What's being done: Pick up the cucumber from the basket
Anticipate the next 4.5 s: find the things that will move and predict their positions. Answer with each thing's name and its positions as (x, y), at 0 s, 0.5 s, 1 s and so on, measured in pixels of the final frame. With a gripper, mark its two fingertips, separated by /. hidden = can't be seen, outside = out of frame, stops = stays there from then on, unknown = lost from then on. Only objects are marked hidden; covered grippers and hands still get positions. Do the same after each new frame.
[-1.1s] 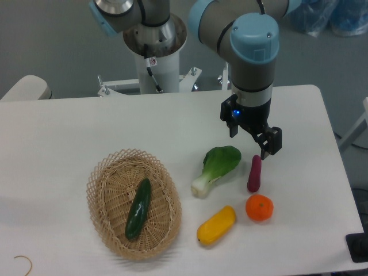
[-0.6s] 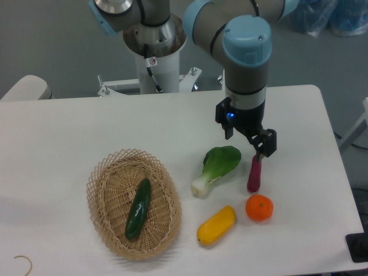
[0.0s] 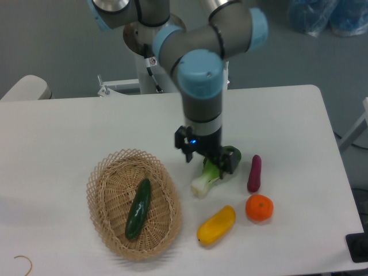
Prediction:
dark green cucumber: (138, 209) (138, 209) (138, 209) (138, 209) (138, 209) (138, 209) (146, 210) (182, 203) (245, 174) (270, 163)
gripper: (220, 177)/(189, 162) (183, 188)/(150, 182) (165, 199)/(135, 192) (156, 201)/(128, 192) (156, 203)/(128, 195) (149, 202)/(136, 198) (150, 203)/(139, 200) (198, 197)/(185, 193) (265, 166)/(251, 159) (287, 156)/(275, 148)

